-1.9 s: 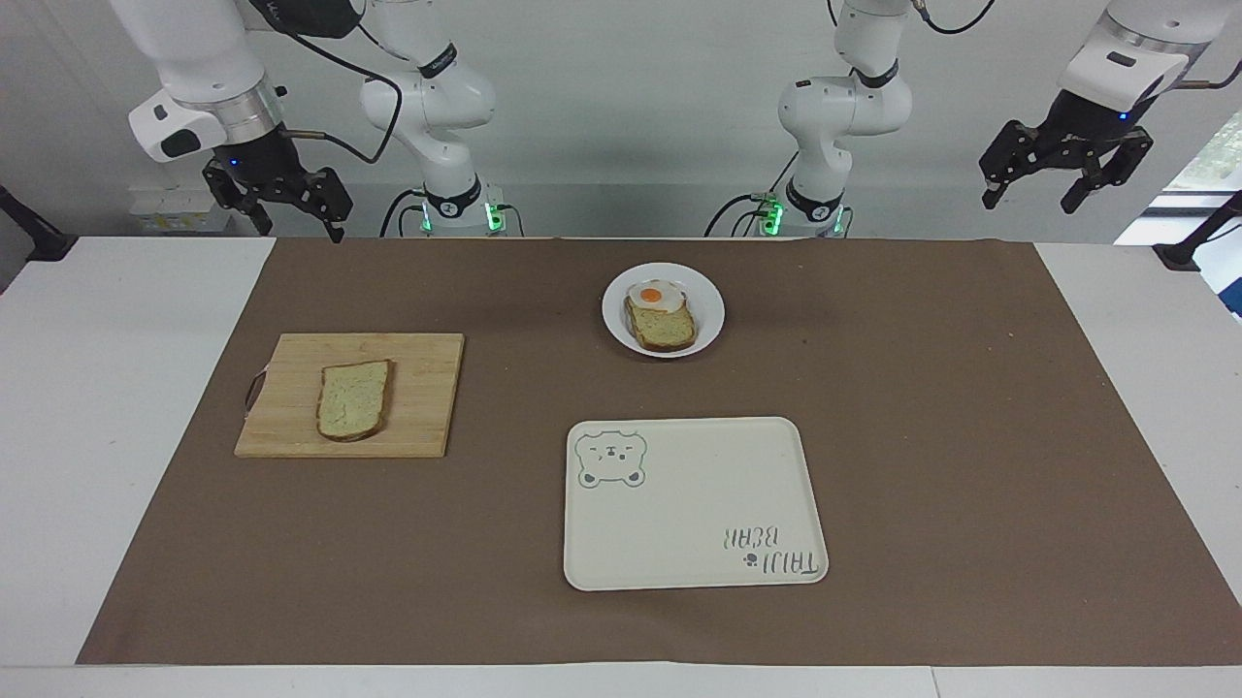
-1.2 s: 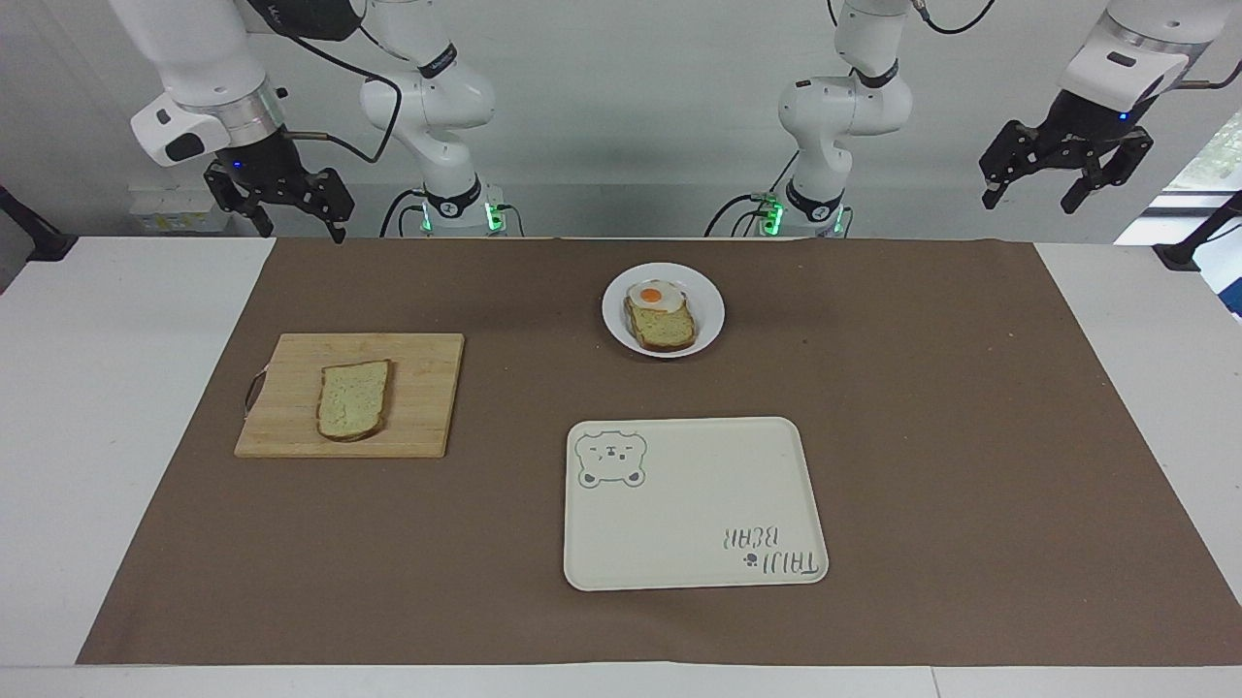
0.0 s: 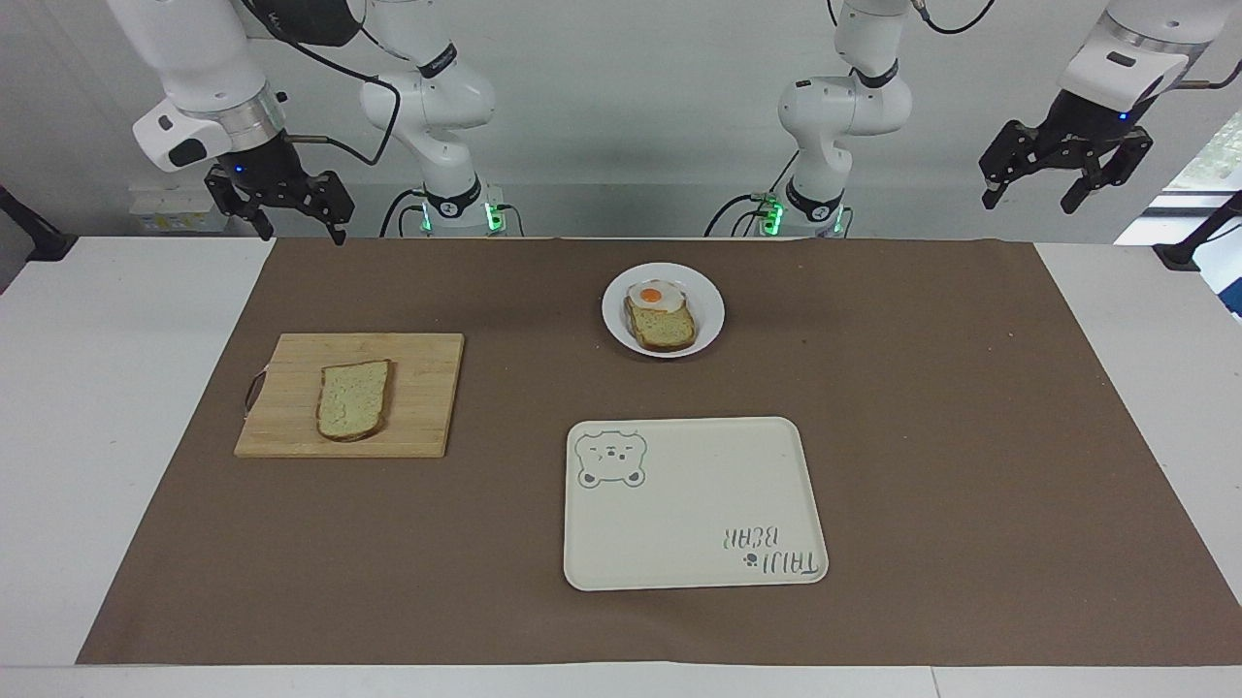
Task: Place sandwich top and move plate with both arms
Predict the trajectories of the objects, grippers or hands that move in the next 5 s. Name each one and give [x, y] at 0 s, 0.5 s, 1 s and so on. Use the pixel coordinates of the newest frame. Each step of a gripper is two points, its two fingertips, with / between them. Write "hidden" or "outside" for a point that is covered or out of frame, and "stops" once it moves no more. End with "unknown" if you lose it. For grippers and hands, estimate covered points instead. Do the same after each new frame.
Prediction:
plain bread slice: [353, 399] [353, 399] [353, 399] [353, 399] [353, 399] [353, 399] [360, 399] [364, 398] [360, 359] [388, 346] [441, 345]
left gripper: [266, 240]/[340, 246] [268, 283]/[340, 283] [284, 358]/[349, 351] [289, 397]/[349, 385] [295, 411]/[351, 397] [316, 409]/[345, 402] [332, 409]/[344, 403] [332, 401]/[342, 397] [327, 361]/[336, 356] [356, 353]/[366, 346] [412, 351]/[420, 343]

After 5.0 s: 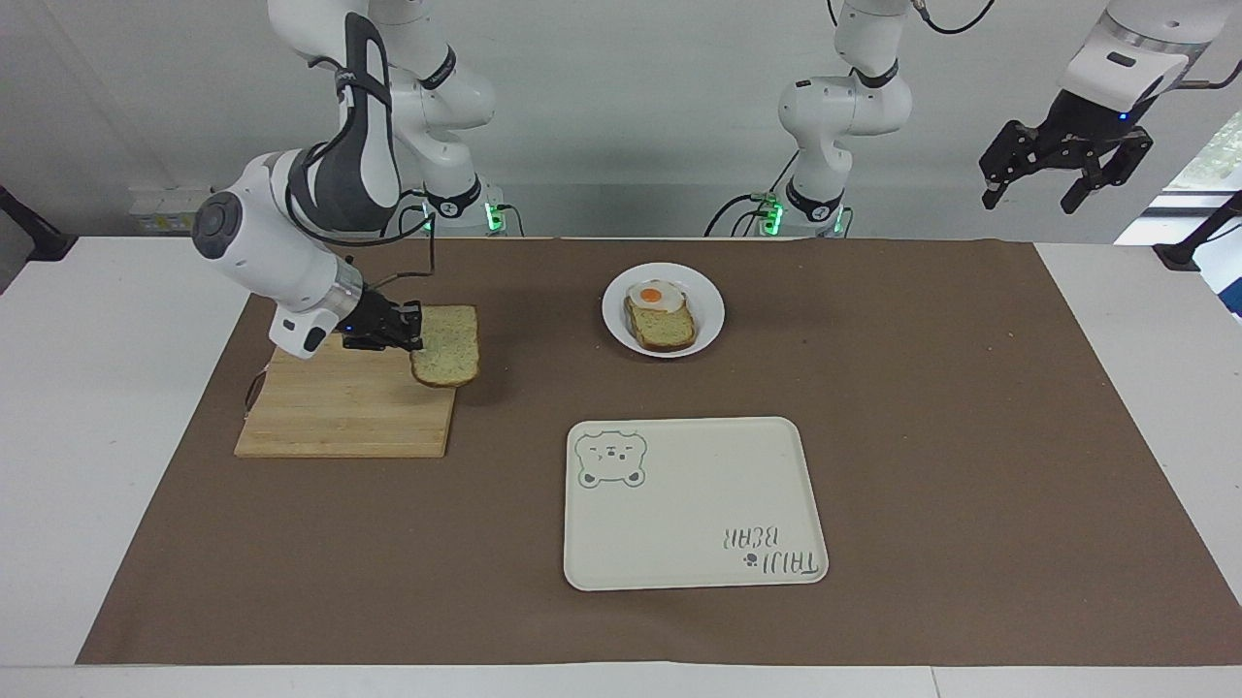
plain bread slice: [444, 345] [491, 347] [564, 344] [630, 329] [674, 312] [683, 322] [681, 320] [676, 317] stops
left gripper: [415, 351]/[423, 343] [462, 353]/[469, 345] [537, 348]/[544, 340] [603, 329]/[611, 322] [647, 315]/[654, 309] [656, 326]/[664, 320] [654, 325]/[663, 319] [639, 328]/[660, 320] [599, 343]/[645, 330] [534, 348]/[594, 338] [456, 331]/[520, 328]
right gripper: [988, 209]/[1067, 213] [988, 209]/[1067, 213] [988, 209]/[1067, 213] [988, 209]/[1067, 213] [987, 209]/[1067, 213] [983, 209]/[1064, 213] [982, 209]/[1063, 213] [982, 209]/[1063, 213] [982, 209]/[1063, 213] [980, 208]/[1060, 213] [940, 210]/[1012, 223]

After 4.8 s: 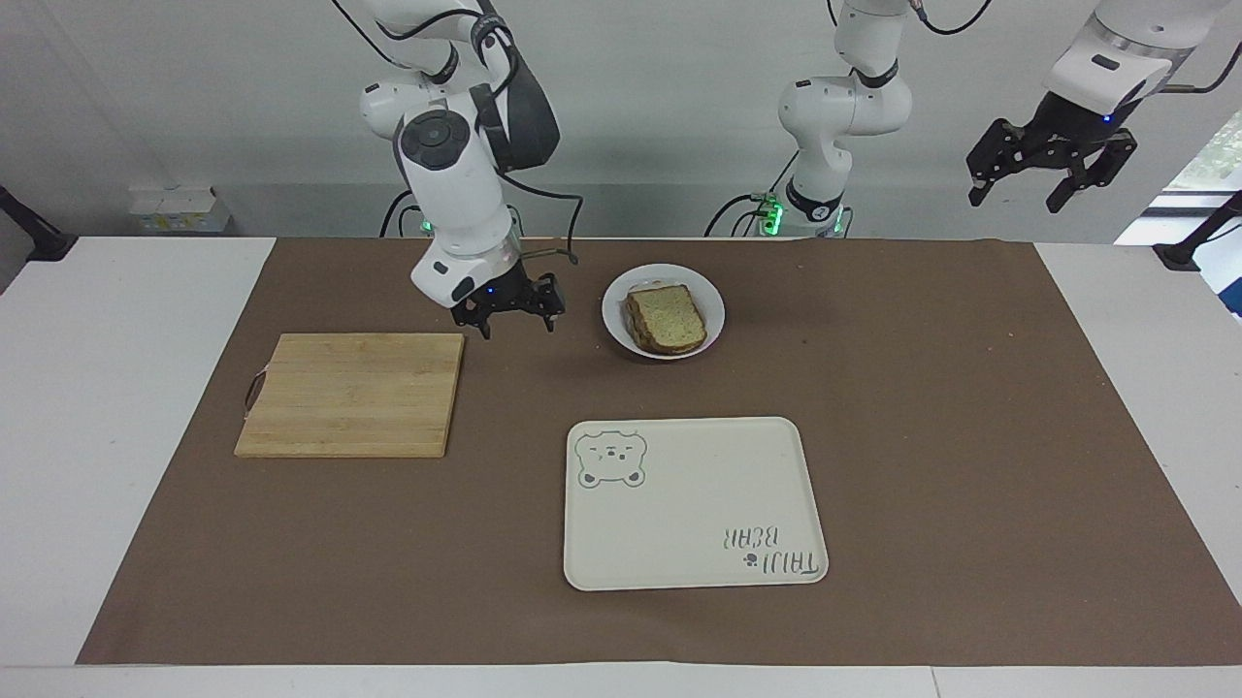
plain bread slice: [668, 318] [668, 318] [668, 318] [668, 318] [668, 318] [668, 318] [668, 318] [669, 319] [680, 334] [699, 374] [712, 433]
round white plate: [664, 312] [664, 312] [664, 312] [664, 312] [664, 312] [664, 312] [664, 312] [664, 313] [672, 329] [690, 370] [703, 427]
bread slice with fried egg: [662, 322] [662, 322] [662, 322] [662, 322] [662, 322] [662, 322] [662, 322] [663, 324] [673, 339] [692, 380] [705, 439]
left gripper: [487, 337]/[551, 332] [402, 319]/[467, 321] [349, 286]/[413, 294] [339, 267]/[407, 273] [308, 257]/[374, 265] [268, 251]/[334, 260] [239, 232]/[311, 242] [241, 213]/[315, 222] [248, 206]/[325, 215] stops
right gripper: [972, 205]/[1052, 213] [885, 218]/[943, 240] [817, 272]/[857, 297] [778, 279]/[802, 305] [740, 298]/[758, 321] [720, 306]/[730, 324] [708, 304]/[714, 316] [707, 305]/[711, 313] [717, 318]/[722, 327] [737, 352]/[743, 362] [750, 402]/[756, 412]

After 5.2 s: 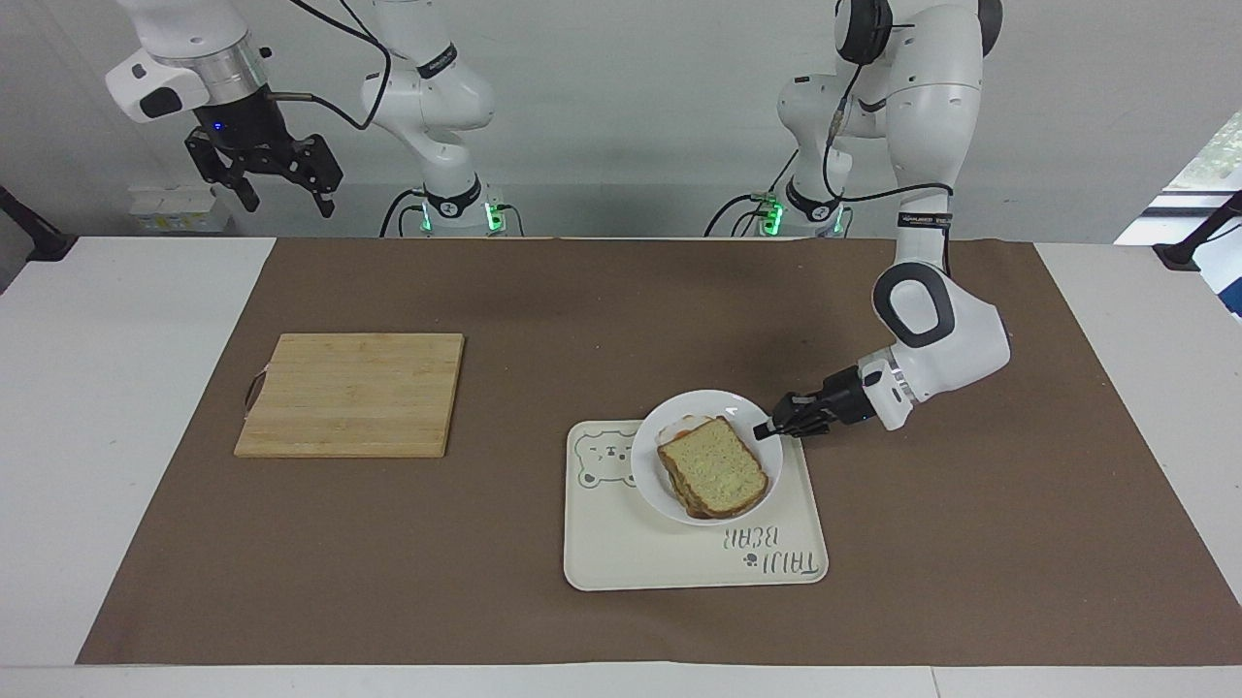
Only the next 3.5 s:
plain bread slice: [716, 465] [701, 481] stops
right gripper: [753, 429]/[759, 438] [739, 442]/[745, 452] [752, 435]/[780, 452] [825, 382]/[882, 402] [926, 304]/[1007, 324] [988, 221]/[1071, 235] [986, 221]/[1065, 231] [988, 219]/[1065, 227]

